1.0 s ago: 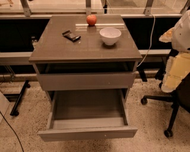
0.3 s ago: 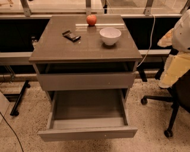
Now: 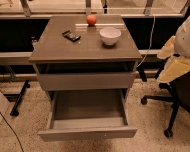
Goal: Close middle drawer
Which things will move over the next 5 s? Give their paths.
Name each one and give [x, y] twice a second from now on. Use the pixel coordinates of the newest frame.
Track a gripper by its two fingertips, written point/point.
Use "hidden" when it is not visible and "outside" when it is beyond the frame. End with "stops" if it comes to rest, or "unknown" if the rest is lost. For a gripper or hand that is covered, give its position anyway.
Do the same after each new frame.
robot gripper: [158, 56]/[159, 80] [152, 75]/[153, 82] [146, 91]/[147, 94] [144, 90]/[145, 92] [141, 95]/[142, 98] [136, 103]/[137, 106] [135, 111]/[136, 114] [133, 120]/[134, 122] [131, 123]/[132, 126] [125, 128]/[126, 130] [118, 132]/[118, 134]

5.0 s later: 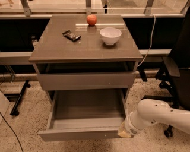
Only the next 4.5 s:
gray wooden drawer: [88, 112] [88, 111] [88, 109] [88, 107] [88, 105] [88, 101] [88, 98] [88, 96] [88, 91] [88, 89]
robot gripper: [118, 132]/[118, 134] [114, 135]/[115, 137] [113, 134]/[114, 136] [113, 134]/[113, 136] [111, 129]/[111, 131] [108, 123]/[109, 124] [105, 116]/[106, 118] [105, 114]/[106, 115] [103, 109]/[103, 111] [103, 106]/[103, 108]

